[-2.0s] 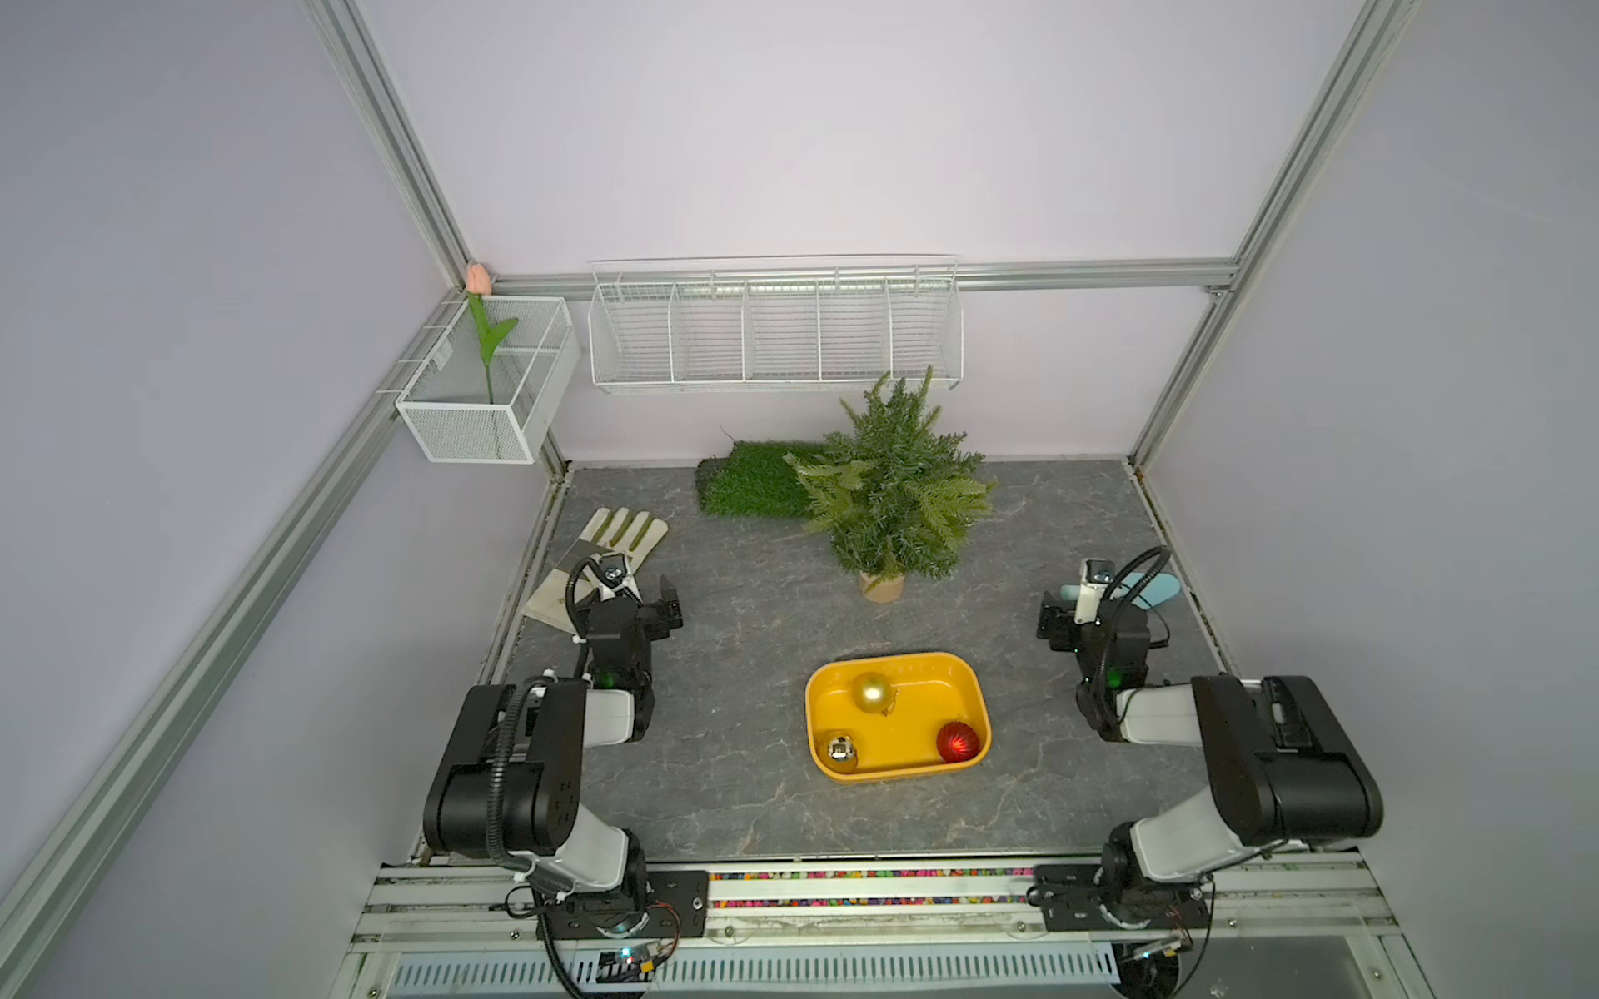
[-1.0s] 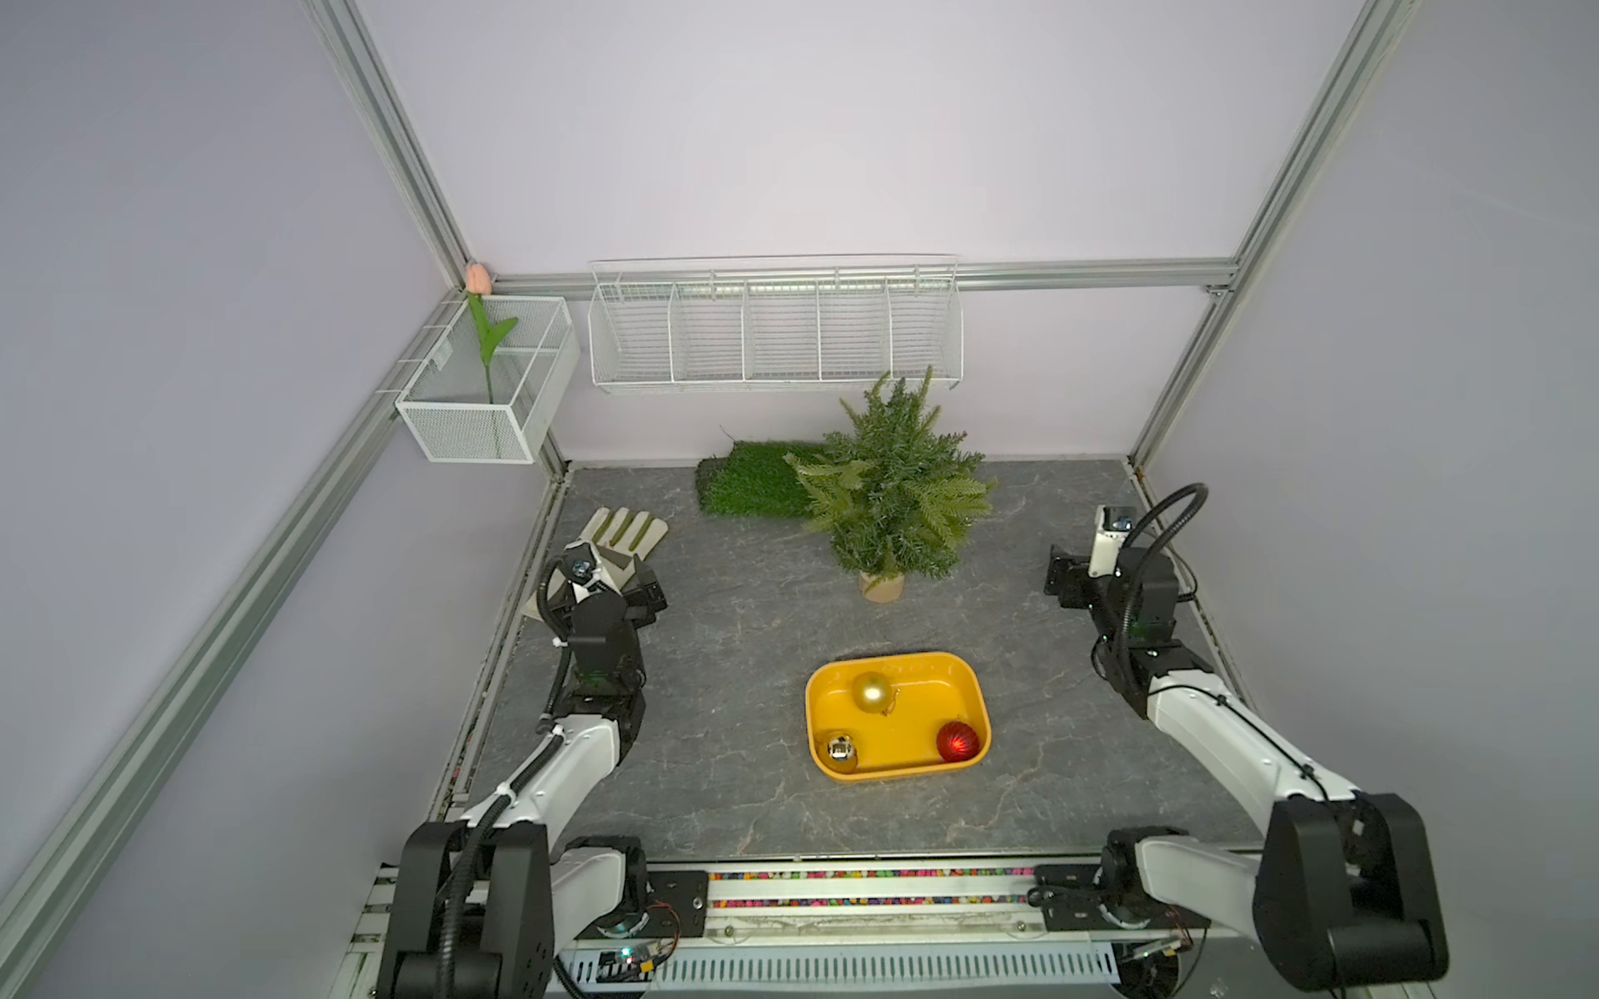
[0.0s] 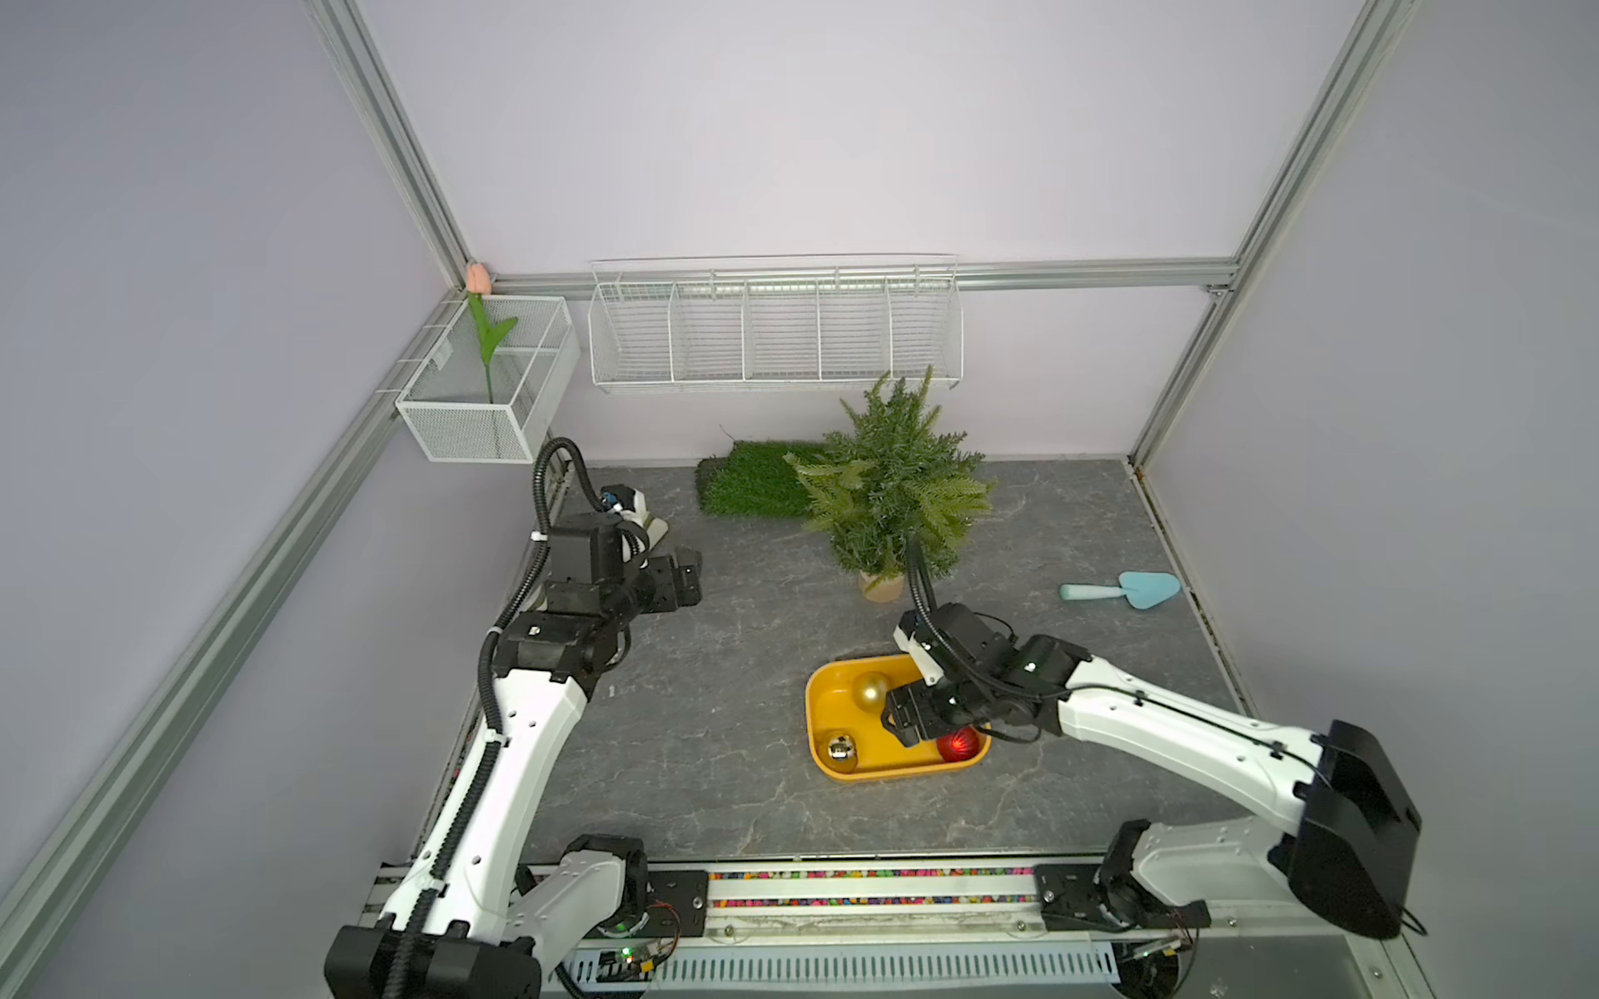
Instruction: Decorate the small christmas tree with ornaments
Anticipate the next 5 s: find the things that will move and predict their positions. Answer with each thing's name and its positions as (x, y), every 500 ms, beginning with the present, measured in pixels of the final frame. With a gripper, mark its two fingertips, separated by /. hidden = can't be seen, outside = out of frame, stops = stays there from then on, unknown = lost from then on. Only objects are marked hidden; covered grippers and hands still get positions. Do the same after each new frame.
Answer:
silver ball ornament: (839, 747) (839, 747) (839, 747) (839, 744) (847, 706) (901, 677) (923, 671) (934, 670) (940, 667) (931, 657) (921, 646)
robot's left gripper: (632, 565)/(698, 559) (628, 569)/(695, 565) (623, 569)/(691, 566) (614, 570)/(683, 566) (616, 570)/(684, 566) (736, 517)/(792, 541) (883, 570)/(905, 628) (909, 614)/(923, 654) (915, 609)/(929, 649) (928, 625)/(929, 627) (924, 601)/(925, 603)
robot's right gripper: (884, 722)/(931, 705) (841, 754)/(875, 720) (850, 766)/(852, 715) (834, 771)/(832, 729) (843, 734)/(844, 696) (895, 704)/(895, 658) (933, 694)/(934, 643) (936, 701)/(936, 649) (935, 702)/(935, 649) (935, 702)/(935, 649) (922, 699)/(945, 617)

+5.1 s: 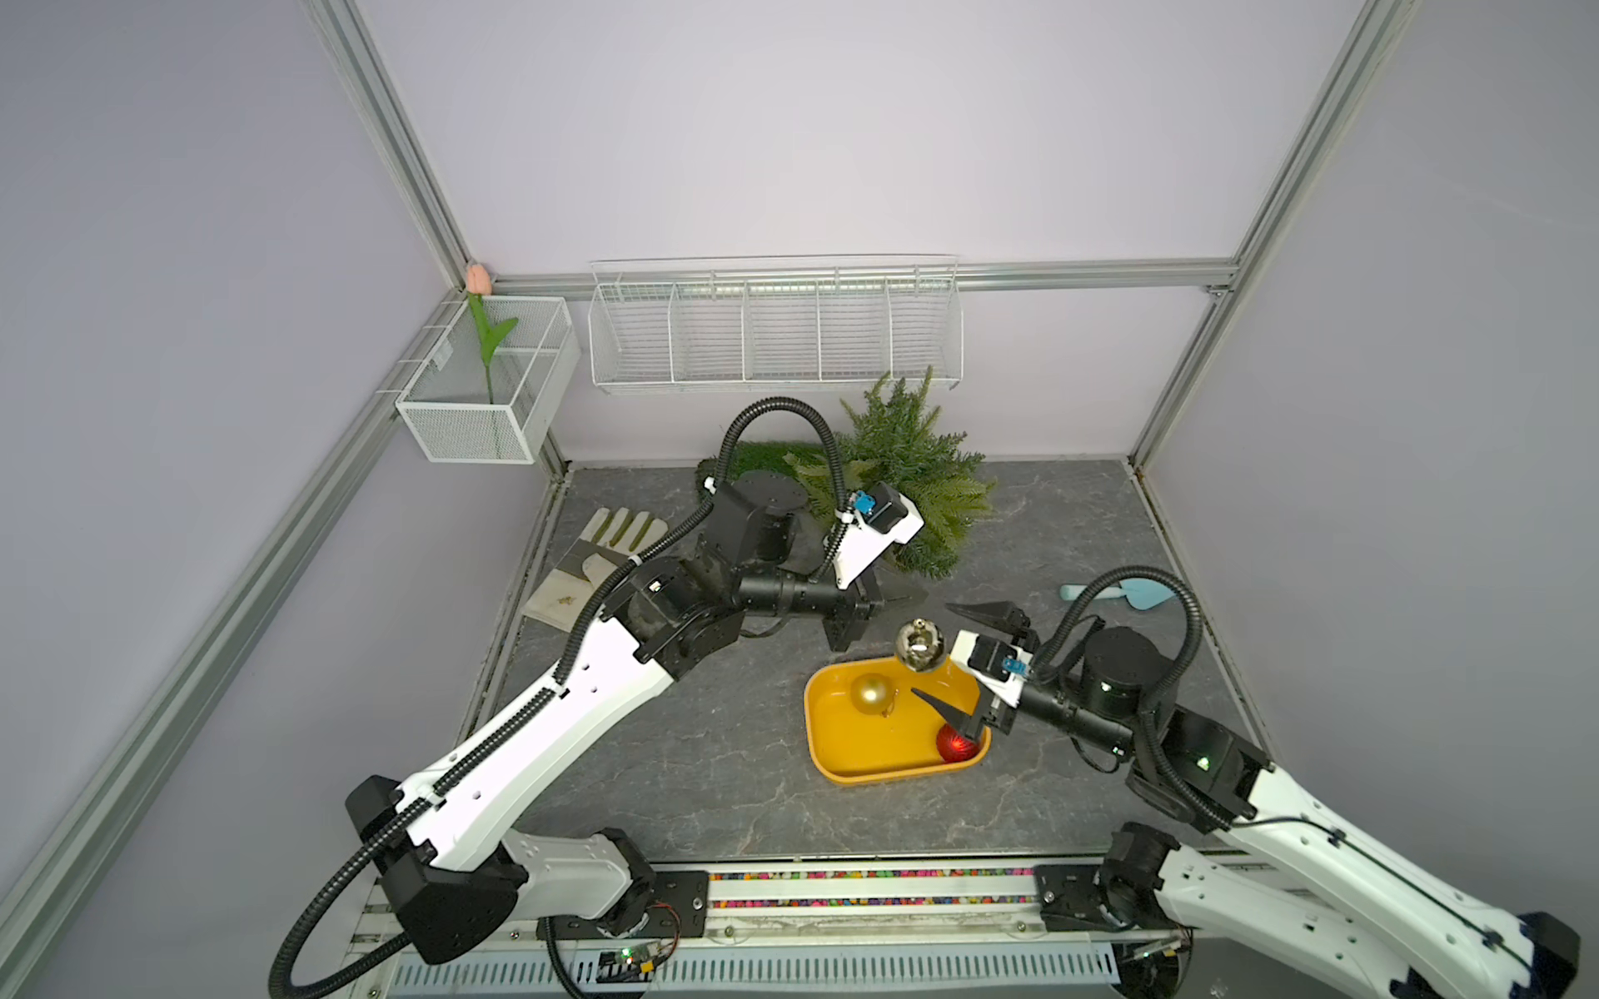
silver ball ornament: (919, 644) (921, 642) (923, 639) (926, 635) (937, 626) (947, 617) (974, 676) (1002, 734) (993, 728) (983, 702) (973, 648)
robot's left gripper: (922, 593)/(924, 596) (926, 584)/(927, 586) (930, 583)/(931, 585) (932, 583)/(933, 585) (933, 584)/(934, 586) (913, 540)/(945, 585) (926, 554)/(952, 605) (950, 633)/(943, 691) (955, 679)/(946, 714) (948, 692)/(948, 695) (927, 635)/(928, 638)
robot's right gripper: (914, 687)/(947, 608) (897, 677)/(932, 606) (893, 667)/(919, 611) (891, 663)/(916, 608) (896, 652)/(917, 609) (919, 632)/(946, 591) (941, 693)/(952, 642) (980, 766)/(974, 703) (966, 760)/(958, 699) (971, 745)/(967, 686) (958, 680)/(968, 628)

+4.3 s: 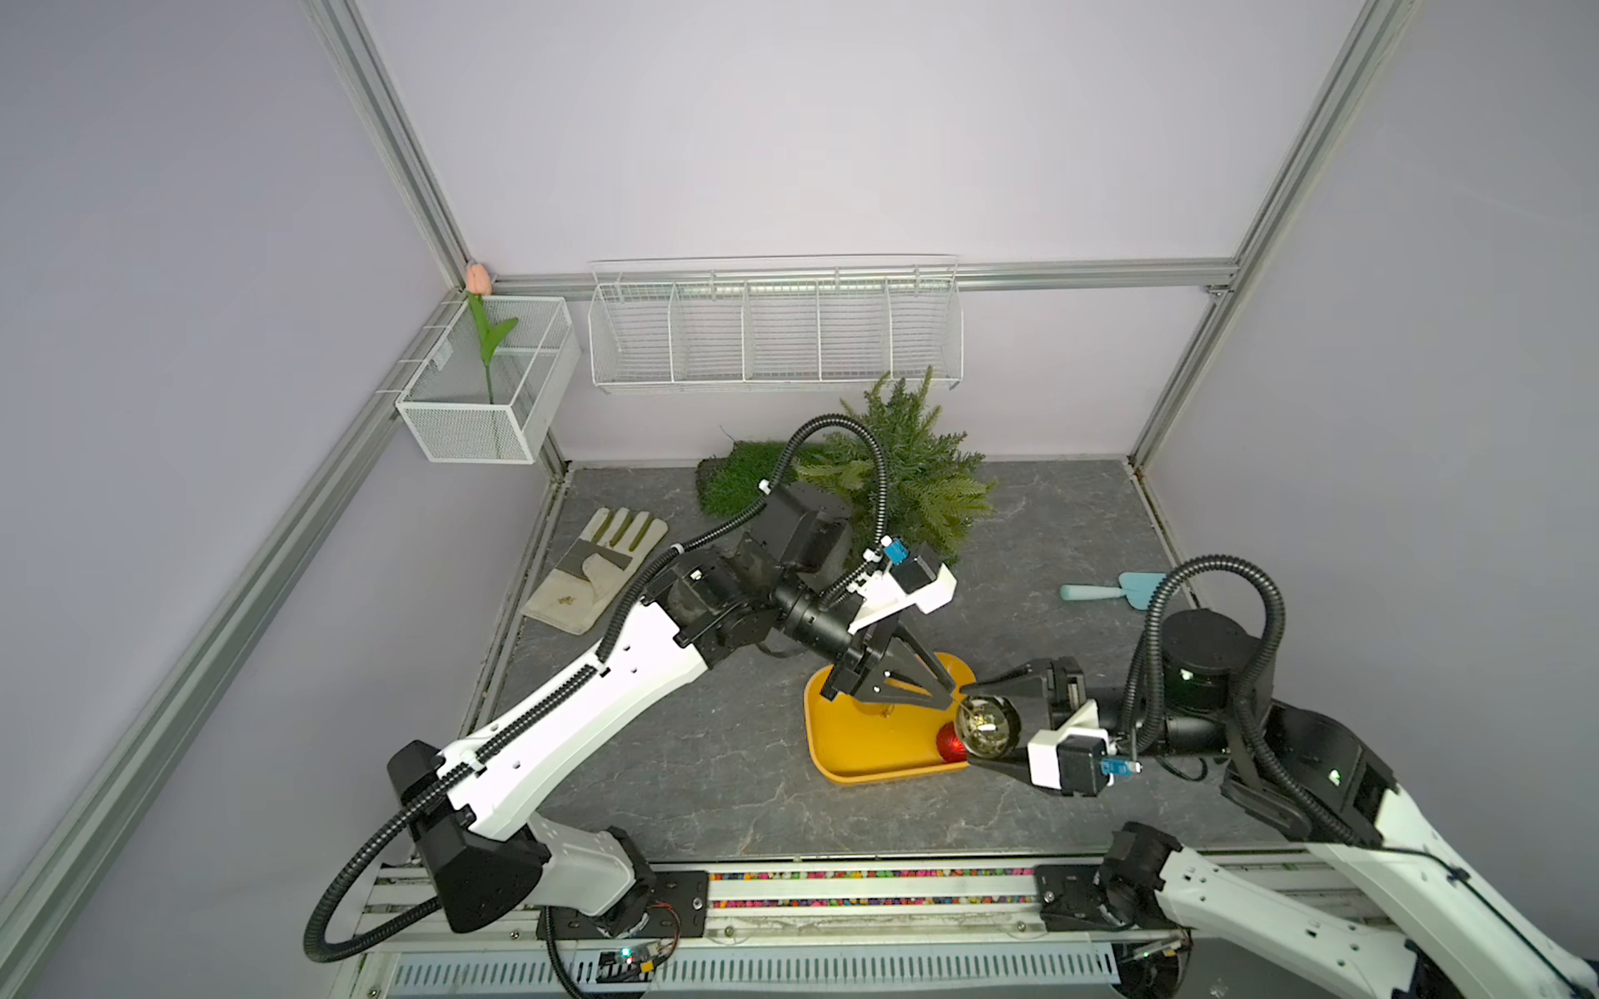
silver ball ornament: (987, 724) (977, 670) (966, 615) (989, 549) (998, 519) (1001, 523) (1003, 533) (1005, 539) (1006, 538) stops
robot's left gripper: (951, 689)/(948, 703) (939, 663)/(939, 665) (925, 594)/(926, 596) (952, 533)/(953, 536) (966, 502)/(967, 504) (968, 503)/(969, 505) (977, 509)/(979, 511) stops
robot's right gripper: (967, 753)/(960, 694) (966, 710)/(969, 654) (947, 643)/(962, 597) (971, 565)/(996, 529) (977, 532)/(1002, 501) (982, 550)/(1007, 520) stops

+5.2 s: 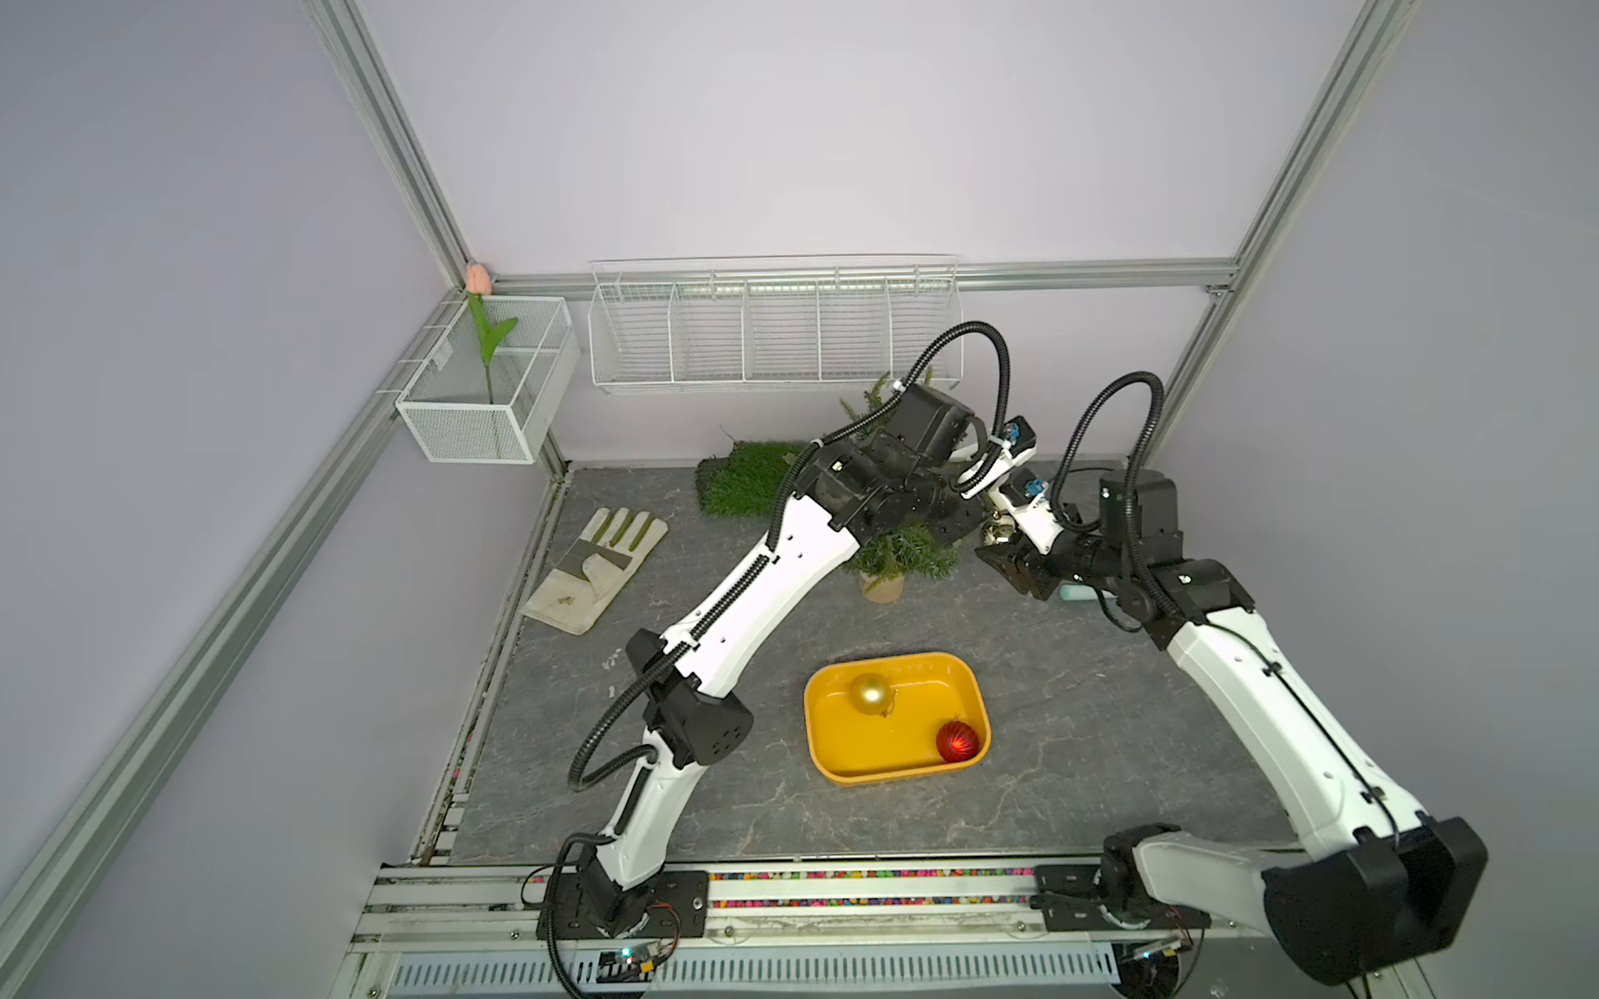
silver ball ornament: (999, 524) (998, 521) (994, 519) (990, 522) (990, 533) (992, 547) (992, 549) (984, 547) stops
robot's left gripper: (986, 500)/(987, 502) (979, 494)/(980, 496) (966, 492)/(968, 494) (979, 499)/(981, 501) (966, 479)/(984, 500) (955, 454)/(979, 480) (955, 454)/(979, 481) (955, 454)/(979, 481) (944, 464)/(970, 492) (839, 481)/(877, 507) (758, 528)/(799, 545)
robot's right gripper: (978, 550)/(1002, 522) (978, 547)/(1002, 518) (974, 542)/(997, 513) (968, 542)/(990, 515) (969, 557)/(991, 530) (969, 569)/(991, 543) (970, 571)/(993, 546) (966, 569)/(999, 534) (982, 564)/(1017, 531) (935, 648)/(965, 618) (875, 713)/(915, 690)

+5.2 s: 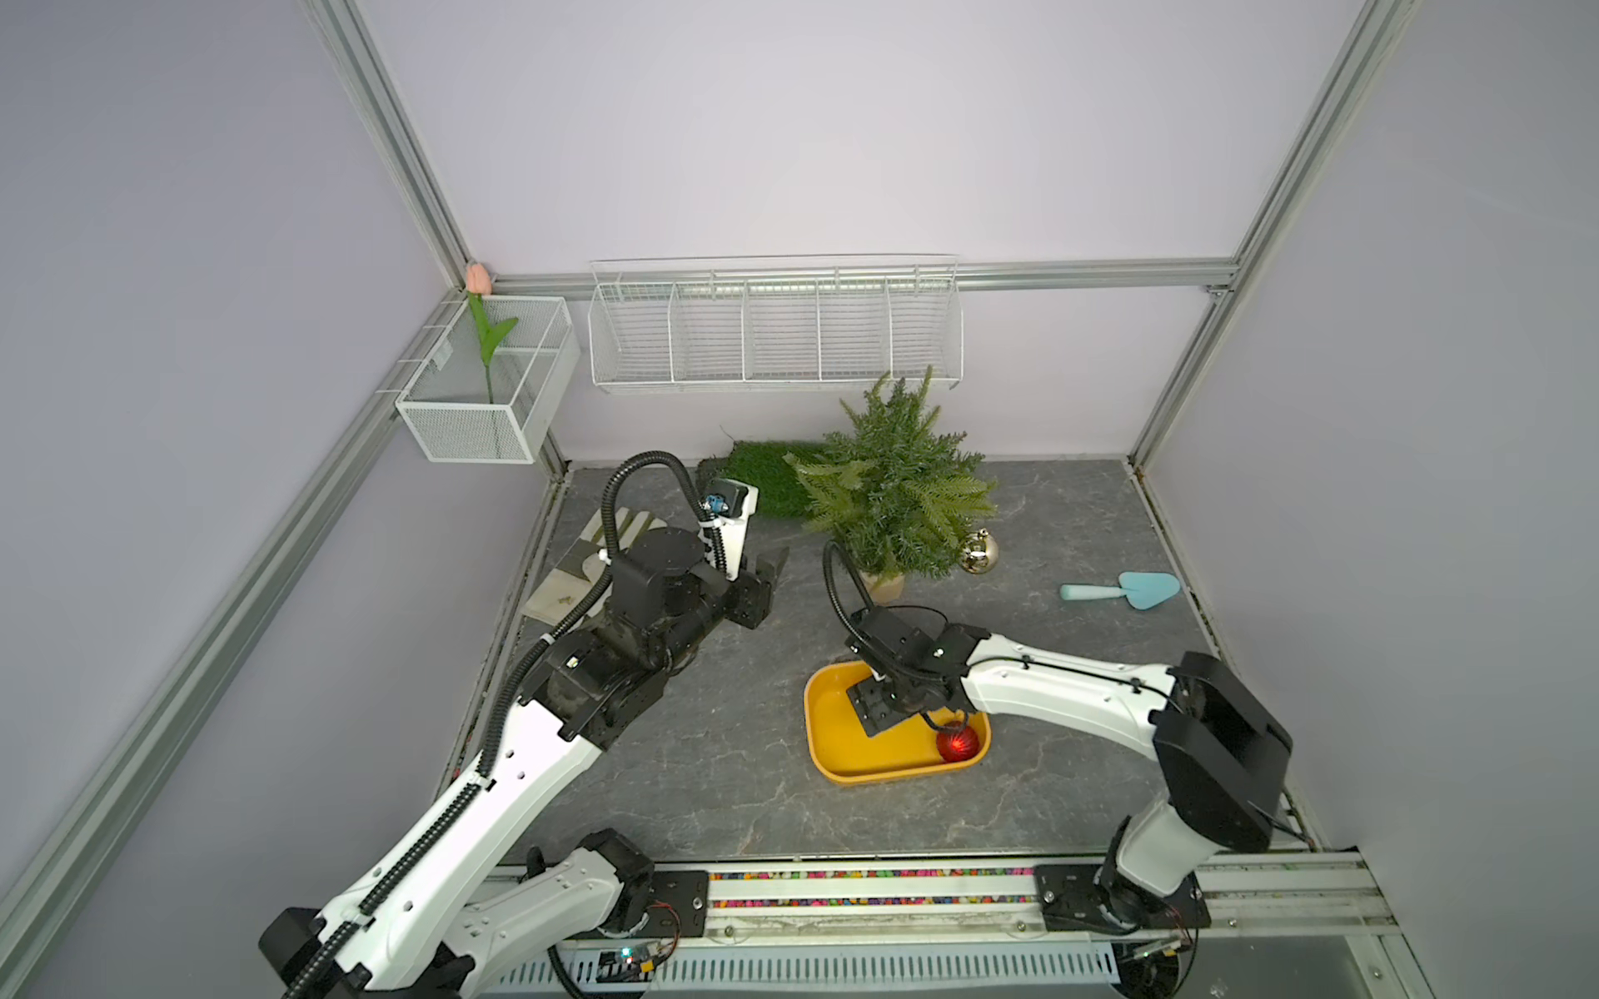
gold ball ornament: hidden hidden (884, 647) (887, 617) (890, 579) (894, 542) (890, 540) (888, 557) (888, 584) (895, 614) (908, 612)
robot's left gripper: (742, 535)/(784, 551) (739, 544)/(782, 560) (749, 536)/(791, 552) (799, 526)/(834, 554) (854, 548)/(887, 607) (862, 507)/(911, 580) (868, 503)/(910, 564) (885, 517)/(912, 563) (887, 562)/(903, 614) (898, 589)/(907, 642) (892, 568)/(909, 647)
robot's right gripper: (859, 710)/(903, 688) (854, 699)/(887, 682) (864, 658)/(899, 643) (882, 602)/(910, 581) (897, 538)/(919, 526) (887, 525)/(894, 528) (884, 532)/(887, 536) (883, 535)/(887, 539) (906, 581)/(912, 569) (891, 619)/(891, 621) (898, 613)/(900, 615)

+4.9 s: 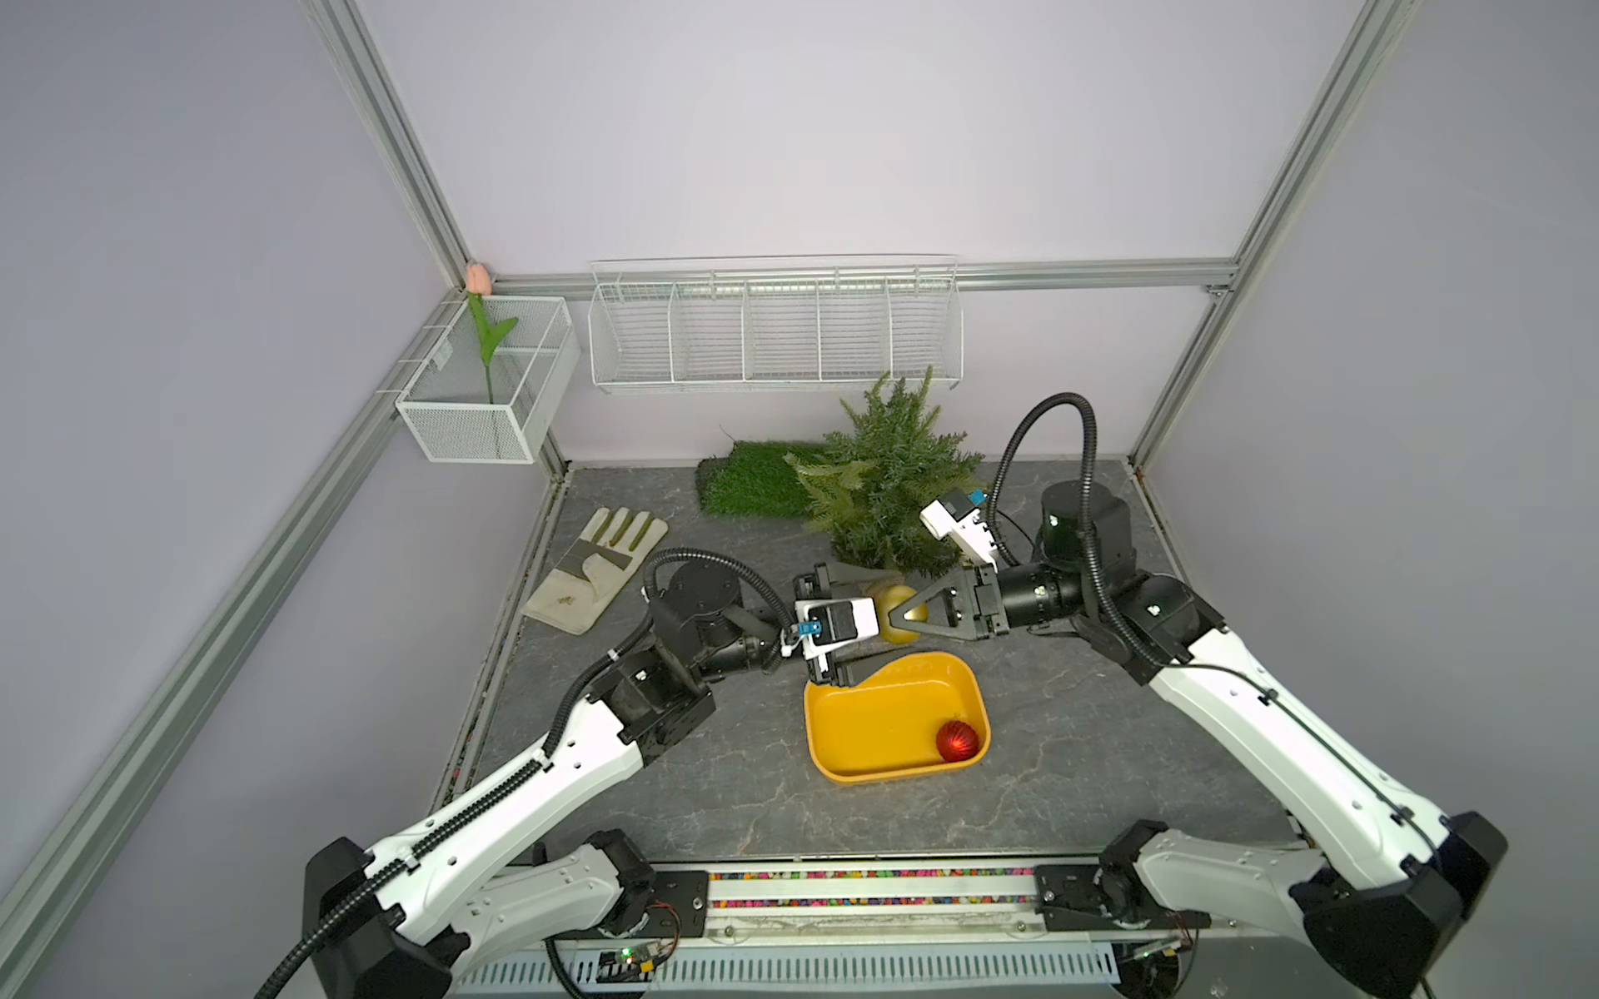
gold ball ornament: (899, 612) (944, 615) (979, 617) (979, 617) (984, 619) (984, 617) (964, 612) (944, 594) (927, 579) stops
robot's left gripper: (896, 575)/(910, 646) (881, 567)/(905, 650) (923, 607)/(927, 673) (937, 615)/(937, 650) (937, 629)/(938, 646) (924, 624)/(924, 627) (887, 595)/(888, 597) (878, 590)/(882, 597) (871, 586)/(891, 621) (879, 586)/(890, 604) (879, 591)/(881, 593)
robot's right gripper: (890, 619)/(891, 622) (958, 635)/(958, 606) (967, 645)/(967, 603) (967, 645)/(968, 602) (972, 647)/(973, 603) (969, 644)/(976, 603) (945, 628)/(964, 603) (926, 610)/(946, 589) (912, 594)/(927, 572) stops

